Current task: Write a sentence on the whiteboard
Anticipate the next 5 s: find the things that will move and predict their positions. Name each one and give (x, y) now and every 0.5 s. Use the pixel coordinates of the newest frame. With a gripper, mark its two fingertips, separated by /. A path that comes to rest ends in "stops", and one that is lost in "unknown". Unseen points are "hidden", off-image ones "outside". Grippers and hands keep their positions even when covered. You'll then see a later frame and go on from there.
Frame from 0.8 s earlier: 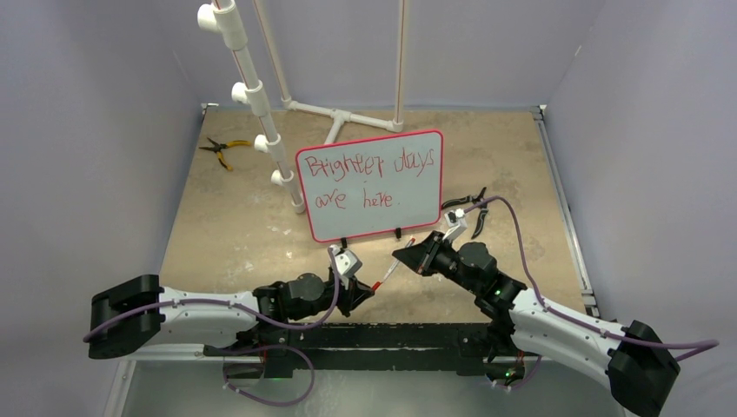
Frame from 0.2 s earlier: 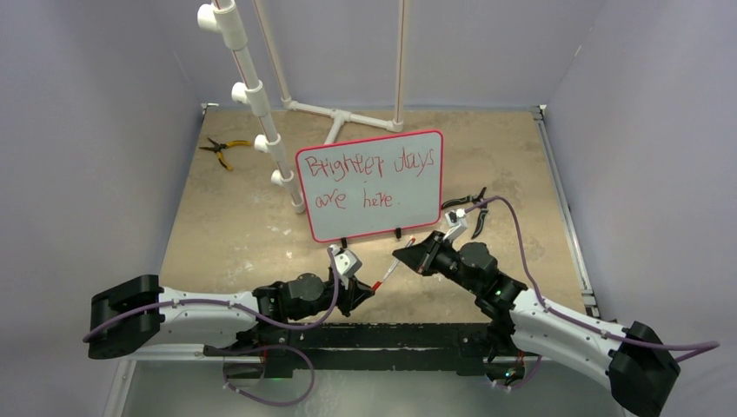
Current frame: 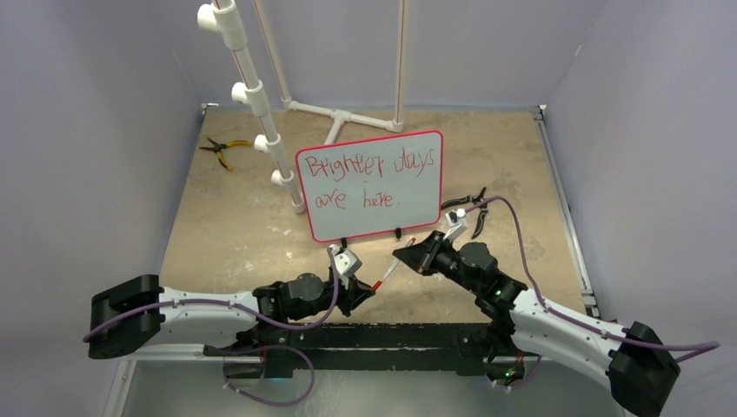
white marker with red cap: (393, 265) (393, 265) (392, 265) (389, 265) (386, 282) (388, 278) (387, 272) (385, 270) (383, 271) (379, 273) (376, 274)
robot's left gripper: (374, 288)/(375, 290) (375, 288)/(376, 290) (376, 286)/(377, 288) (378, 283)/(379, 285) (382, 274)/(382, 275) (371, 273)/(378, 281) (368, 291)/(382, 309) (374, 289)/(383, 300) (380, 295)/(382, 297) (376, 295)/(377, 297) (372, 297)/(373, 298)
robot's right gripper: (395, 251)/(395, 251) (394, 252)/(395, 252) (391, 254)/(392, 254) (388, 255)/(389, 255) (382, 274)/(383, 273) (386, 267)/(387, 267) (383, 257)/(384, 257) (380, 261)/(381, 261) (379, 263)/(380, 263) (374, 266)/(374, 266) (371, 269)/(371, 269)

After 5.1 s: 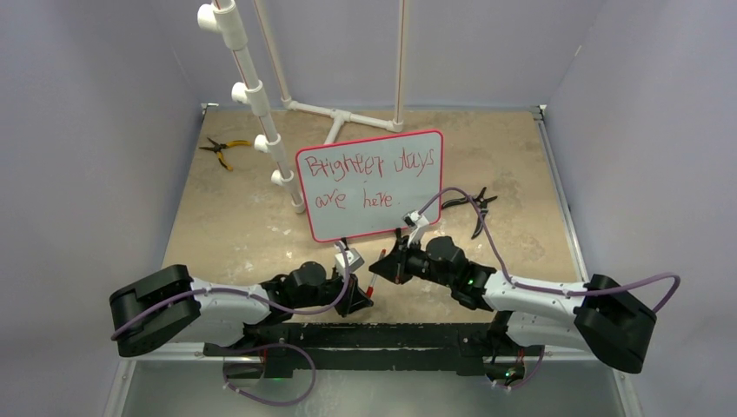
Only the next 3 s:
white marker with red cap: (375, 274) (375, 272) (380, 266) (402, 259) (416, 256) stops
robot's left gripper: (372, 297)/(373, 299) (370, 296)/(371, 298) (370, 288)/(371, 290) (350, 251)/(368, 264) (312, 231)/(337, 233) (268, 209)/(300, 205) (218, 191)/(259, 183)
robot's right gripper: (370, 270)/(371, 269) (369, 270)/(369, 269) (371, 260)/(372, 260) (406, 249)/(407, 249) (422, 232)/(447, 243) (450, 186)/(480, 196) (466, 178)/(500, 182)

